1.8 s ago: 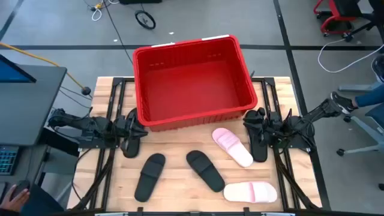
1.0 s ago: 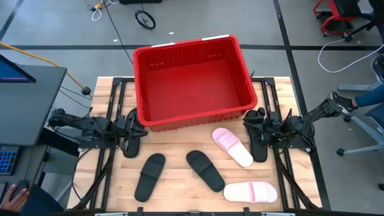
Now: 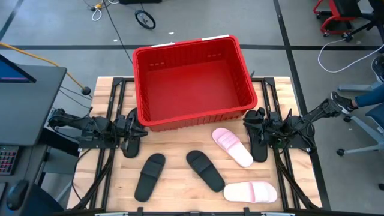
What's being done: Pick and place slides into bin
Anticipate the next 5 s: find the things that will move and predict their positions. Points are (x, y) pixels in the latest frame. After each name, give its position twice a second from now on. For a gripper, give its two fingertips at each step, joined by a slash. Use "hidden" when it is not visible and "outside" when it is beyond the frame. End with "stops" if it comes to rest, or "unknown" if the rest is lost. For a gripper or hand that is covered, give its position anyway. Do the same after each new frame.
robot's left gripper: (148, 133)/(148, 134) (148, 133)/(148, 134) (148, 133)/(148, 134) (148, 133)/(148, 134) (113, 103)/(113, 103) (91, 64)/(91, 66) (133, 85)/(133, 86) (150, 96)/(150, 97) (142, 126)/(142, 127) (134, 144)/(139, 147) (131, 137)/(137, 138)
robot's right gripper: (243, 123)/(243, 119) (243, 123)/(243, 119) (243, 123)/(243, 119) (243, 123)/(243, 119) (243, 123)/(243, 119) (248, 119)/(247, 115) (256, 120)/(253, 116) (260, 125)/(255, 122) (258, 126)/(253, 124) (246, 126)/(243, 124) (244, 125)/(242, 123)

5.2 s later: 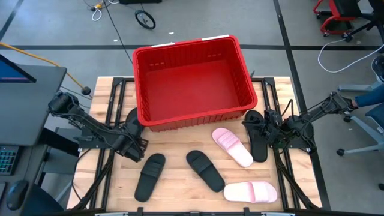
black flip-flop: (133, 133) (133, 132) (132, 136) (136, 149) (162, 117) (160, 80) (161, 80) (157, 85) (154, 88) stops
robot's left gripper: (133, 136)/(138, 138) (136, 133)/(141, 134) (140, 135)/(140, 135) (140, 162)/(140, 162) (163, 118)/(163, 118) (165, 79)/(165, 79) (166, 81)/(166, 82) (164, 88)/(164, 88) (158, 88)/(161, 88) (161, 89)/(168, 89) (170, 69)/(177, 70)
robot's right gripper: (244, 124)/(242, 122) (244, 123)/(242, 122) (244, 124)/(241, 122) (244, 124)/(241, 122) (243, 122)/(242, 120) (243, 122)/(241, 120) (243, 122)/(241, 120) (243, 122)/(241, 120) (243, 122)/(241, 120) (240, 131)/(238, 128) (246, 140)/(243, 139)

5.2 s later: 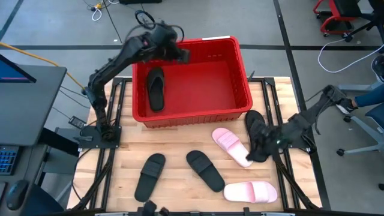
black flip-flop: (256, 136) (256, 136) (256, 136) (256, 136) (254, 134) (254, 134) (254, 135) (252, 142) (243, 152) (209, 88) (185, 83)
pink slide: (232, 147) (232, 147) (232, 147) (232, 147) (232, 147) (232, 147) (232, 147) (232, 149) (226, 157) stops
robot's left gripper: (179, 54)/(186, 56) (182, 46)/(187, 50) (183, 54)/(188, 59) (186, 60)/(190, 65) (187, 63)/(191, 68) (187, 63)/(191, 68) (187, 63)/(191, 68) (187, 63)/(191, 68) (188, 69)/(191, 75) (185, 57)/(188, 64) (181, 51)/(183, 60)
robot's right gripper: (247, 161)/(246, 160) (248, 150)/(251, 148) (253, 141)/(258, 138) (246, 139)/(253, 136) (245, 137)/(252, 134) (247, 140)/(253, 138) (245, 132)/(252, 130) (246, 138)/(247, 138) (238, 152)/(238, 152) (202, 87)/(203, 87) (178, 79)/(178, 79)

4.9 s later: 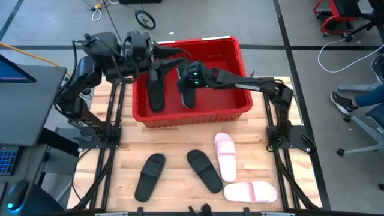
black flip-flop: (187, 83) (179, 82) (177, 84) (175, 86) (174, 85) stops
robot's left gripper: (181, 50)/(183, 59) (172, 55)/(175, 63) (166, 58)/(168, 67) (165, 63)/(167, 71) (165, 72)/(167, 79) (166, 84)/(167, 92) (169, 95)/(170, 104) (171, 105)/(172, 113) (179, 138)/(181, 146) (184, 158)/(186, 164) (186, 174)/(187, 177)
robot's right gripper: (182, 80)/(183, 80) (176, 79)/(176, 79) (172, 82)/(174, 81) (168, 83)/(173, 81) (171, 78)/(176, 76) (171, 72)/(175, 72) (171, 72)/(176, 73) (189, 108)/(188, 107) (242, 157)/(241, 148) (229, 158)/(229, 148) (228, 146)/(230, 141)

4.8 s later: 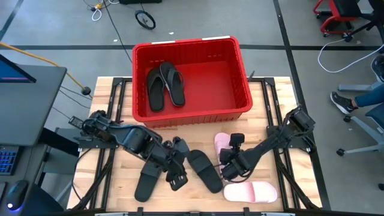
pink slide: (226, 157) (232, 172) (236, 95) (229, 86) (221, 77) (219, 76) (220, 78) stops
robot's left gripper: (184, 168)/(186, 173) (188, 177)/(189, 179) (208, 172)/(208, 172) (221, 147)/(221, 147) (199, 123)/(199, 123) (180, 116)/(180, 118) (180, 117)/(180, 117) (189, 113)/(189, 113) (212, 136)/(213, 136) (231, 161)/(232, 162) (234, 193)/(237, 197)
robot's right gripper: (229, 150)/(230, 141) (233, 162)/(233, 162) (243, 83)/(243, 83) (227, 60)/(228, 60) (225, 64)/(225, 64) (223, 71)/(224, 70) (226, 71)/(228, 66) (234, 75)/(237, 70) (279, 121)/(279, 118) (250, 127)/(250, 125) (252, 145)/(253, 142)

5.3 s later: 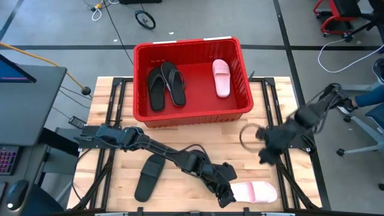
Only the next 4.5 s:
pink slide: (250, 192) (250, 192) (248, 191) (241, 187) (230, 182) (228, 182) (223, 184) (219, 187) (214, 188) (210, 171)
robot's left gripper: (233, 195)/(235, 201) (232, 206)/(232, 210) (231, 209)/(230, 213) (233, 204)/(233, 207) (236, 198)/(236, 200) (235, 199)/(235, 201) (235, 193)/(234, 195) (236, 189)/(235, 191) (236, 189)/(235, 191) (229, 182)/(228, 184)
robot's right gripper: (260, 164)/(262, 161) (261, 200)/(264, 197) (261, 194)/(265, 192) (243, 180)/(247, 178) (246, 169)/(248, 167) (241, 176)/(243, 174) (238, 180)/(240, 178) (233, 180)/(235, 178) (228, 182)/(229, 181) (230, 185)/(230, 185)

